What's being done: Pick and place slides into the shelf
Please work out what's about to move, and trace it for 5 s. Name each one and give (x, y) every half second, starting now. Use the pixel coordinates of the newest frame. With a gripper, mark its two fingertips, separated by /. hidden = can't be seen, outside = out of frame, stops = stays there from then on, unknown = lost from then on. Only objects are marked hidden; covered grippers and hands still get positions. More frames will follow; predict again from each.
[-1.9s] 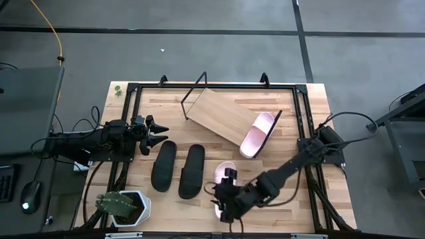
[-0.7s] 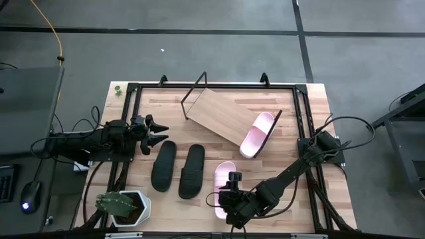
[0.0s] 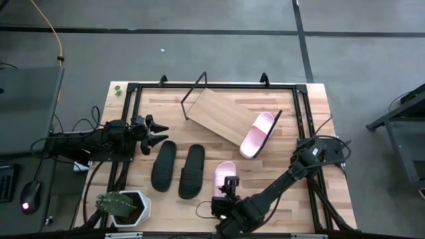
robot's right gripper: (218, 199)/(219, 189) (222, 200)/(223, 190) (224, 197)/(225, 188) (225, 196)/(225, 187) (222, 193)/(222, 184) (222, 193)/(223, 184) (224, 191)/(224, 183) (223, 186)/(223, 178) (225, 184)/(225, 176) (227, 182)/(227, 174) (227, 179)/(227, 178)

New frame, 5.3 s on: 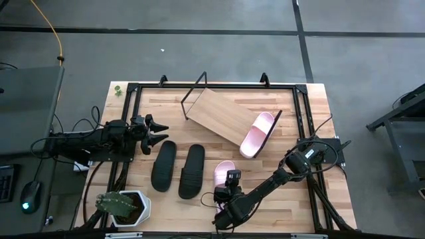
pink slide sandal: (225, 189) (226, 189) (223, 187) (216, 181) (210, 174) (209, 162) (208, 150) (216, 138) (230, 131) (231, 128) (233, 125)
robot's right gripper: (227, 178)/(227, 178) (229, 177)/(229, 177) (226, 174)/(226, 174) (225, 166)/(225, 166) (215, 159)/(215, 159) (214, 150)/(214, 150) (213, 137)/(213, 137) (227, 124)/(227, 124) (239, 119)/(239, 119) (241, 115)/(241, 115) (241, 114)/(241, 114)

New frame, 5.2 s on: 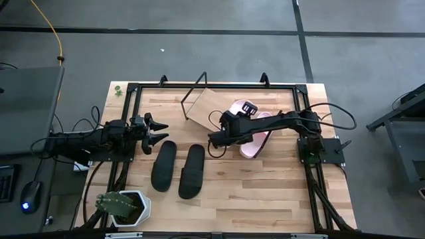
pink slide sandal: (233, 124) (232, 123) (232, 121) (234, 120) (237, 119) (242, 123) (243, 126) (241, 124) (241, 123) (240, 127) (241, 128)
robot's right gripper: (241, 114)/(241, 114) (240, 113)/(240, 113) (240, 112)/(240, 112) (241, 110)/(241, 110) (242, 108)/(242, 108) (242, 112)/(242, 112) (244, 114)/(244, 114) (245, 110)/(245, 110) (248, 113)/(248, 113) (247, 117)/(247, 117) (247, 120)/(247, 119)

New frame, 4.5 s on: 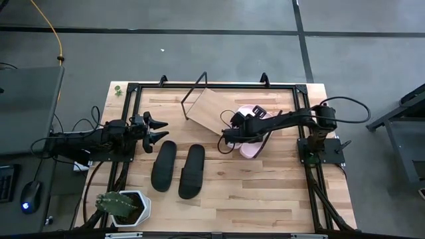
robot's left gripper: (168, 124)/(168, 132) (168, 125)/(168, 132) (168, 124)/(168, 132) (168, 125)/(168, 132) (168, 125)/(168, 132) (168, 126)/(168, 134) (169, 130)/(168, 137) (169, 133)/(168, 140) (169, 137)/(166, 145) (168, 148)/(164, 155) (168, 153)/(164, 160)
robot's right gripper: (247, 117)/(247, 117) (247, 120)/(247, 119) (245, 123)/(248, 120) (236, 125)/(239, 122) (227, 136)/(229, 132) (213, 152)/(215, 147) (208, 166)/(210, 161) (207, 171)/(208, 166) (199, 181)/(200, 176) (201, 178)/(202, 172) (202, 175)/(203, 170)

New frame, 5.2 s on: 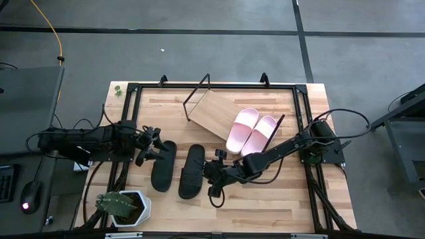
robot's left gripper: (169, 151)/(165, 158) (166, 150)/(164, 157) (169, 147)/(166, 153) (167, 142)/(165, 149) (163, 143)/(163, 151) (161, 152)/(161, 160) (159, 160)/(158, 167) (164, 161)/(163, 169) (164, 165)/(163, 172) (163, 168)/(162, 175) (164, 173)/(164, 176)
robot's right gripper: (202, 175)/(203, 170) (205, 174)/(206, 169) (208, 169)/(209, 163) (208, 166)/(208, 161) (208, 167)/(208, 162) (208, 168)/(208, 163) (208, 171)/(208, 166) stops

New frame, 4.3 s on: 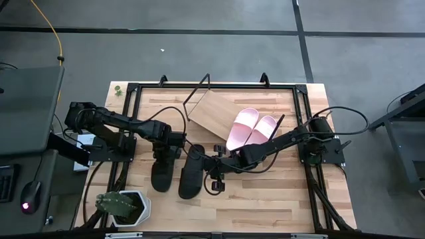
black slide sandal: (163, 167) (164, 170) (164, 173) (164, 175) (161, 174) (165, 172) (167, 172) (169, 171) (171, 171) (173, 171) (175, 172)
robot's left gripper: (164, 166)/(163, 173) (164, 173)/(163, 177) (165, 174)/(165, 175) (164, 174)/(164, 175) (161, 174)/(161, 174) (164, 173)/(164, 173) (168, 171)/(168, 171) (169, 170)/(169, 170) (168, 171)/(168, 171) (169, 174)/(169, 174) (172, 172)/(172, 172)
robot's right gripper: (206, 173)/(206, 168) (206, 173)/(207, 168) (206, 173)/(207, 168) (206, 173)/(206, 168) (206, 169)/(206, 164) (206, 170)/(205, 165) (204, 179)/(203, 174) (202, 185)/(200, 175) (201, 191)/(198, 183) (194, 192)/(192, 186) (191, 193)/(189, 188)

